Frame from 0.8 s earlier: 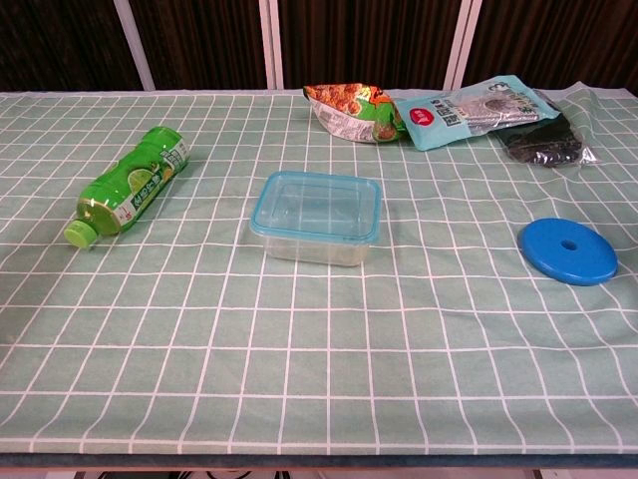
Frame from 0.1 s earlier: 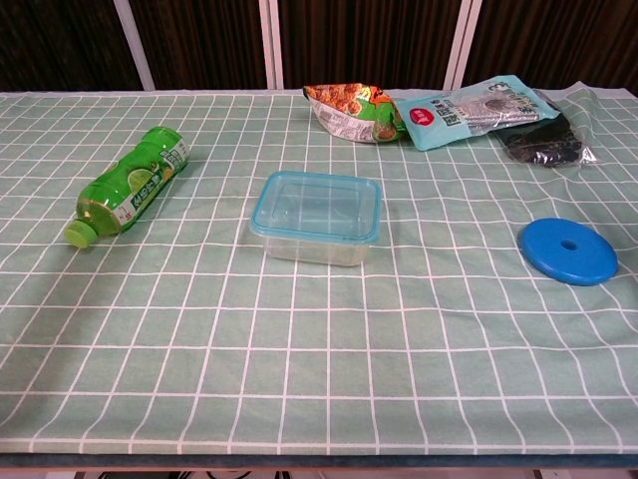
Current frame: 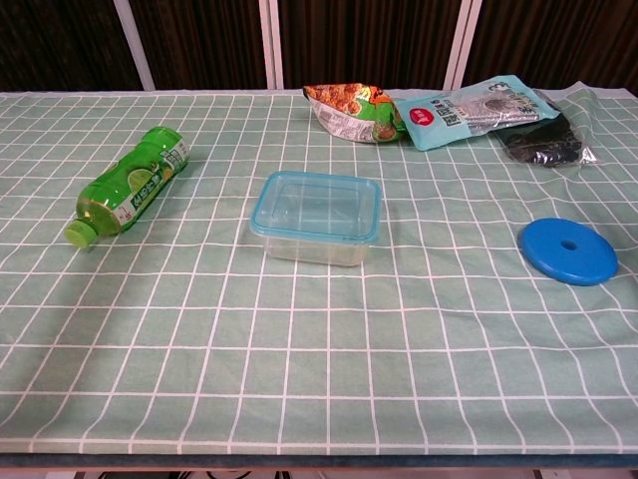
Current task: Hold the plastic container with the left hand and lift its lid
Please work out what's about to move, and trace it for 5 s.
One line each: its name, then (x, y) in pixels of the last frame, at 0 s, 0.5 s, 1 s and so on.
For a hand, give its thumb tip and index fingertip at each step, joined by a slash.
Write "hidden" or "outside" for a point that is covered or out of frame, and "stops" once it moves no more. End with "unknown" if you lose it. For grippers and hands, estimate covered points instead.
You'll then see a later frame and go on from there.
clear plastic container: (316, 222) (316, 222) (316, 222) (317, 222) (326, 221) (373, 222) (389, 228) (398, 248) (404, 258) (407, 265) (406, 266)
translucent blue lid: (317, 207) (317, 207) (317, 207) (318, 207) (327, 206) (374, 207) (390, 212) (399, 232) (405, 244) (408, 251) (407, 252)
left robot hand: outside (166, 194)/(197, 82) (265, 231)/(297, 132) (293, 248)/(324, 158) (324, 262)/(355, 179) (363, 261)/(410, 178) (374, 267)/(433, 184) (379, 288)/(444, 207) (383, 299)/(450, 219) (385, 306)/(455, 225) (384, 307)/(453, 227)
right robot hand: outside outside outside outside outside outside (563, 281)/(551, 139) (491, 324)/(479, 183) (450, 316)/(449, 180) (434, 305)/(441, 171) (430, 303)/(442, 170)

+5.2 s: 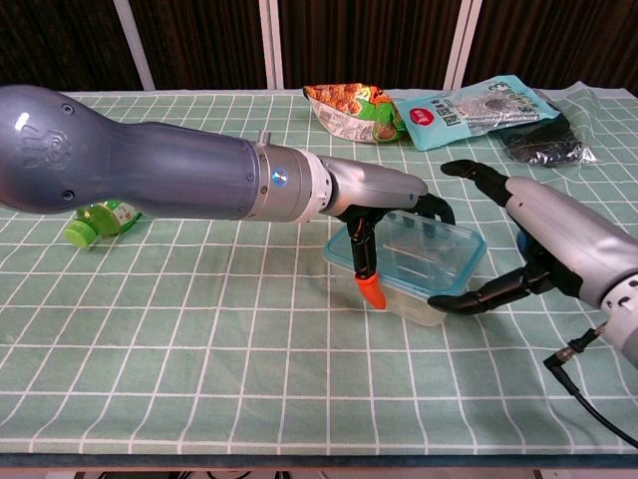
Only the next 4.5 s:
clear plastic container: (405, 265) (403, 264) (402, 265) (401, 266) (402, 270) (410, 267) (411, 264) (401, 278) stops
translucent blue lid: (406, 251) (404, 244) (403, 245) (401, 245) (401, 243) (413, 234) (426, 215) (439, 215) (474, 179) (492, 195)
left robot hand: (383, 307)/(452, 227) (381, 305)/(451, 225) (382, 305)/(450, 225) (384, 307)/(451, 227) (387, 311)/(456, 227) (393, 305)/(461, 213) (376, 282)/(444, 188) (339, 260)/(411, 163) (279, 204)/(347, 95) (182, 172)/(244, 49)
right robot hand: (429, 300)/(442, 168) (426, 283)/(446, 151) (427, 283)/(445, 147) (425, 278)/(440, 139) (428, 267)/(442, 132) (445, 255)/(456, 143) (446, 226)/(466, 138) (449, 211)/(469, 127) (481, 145)/(507, 67) (567, 123)/(599, 25)

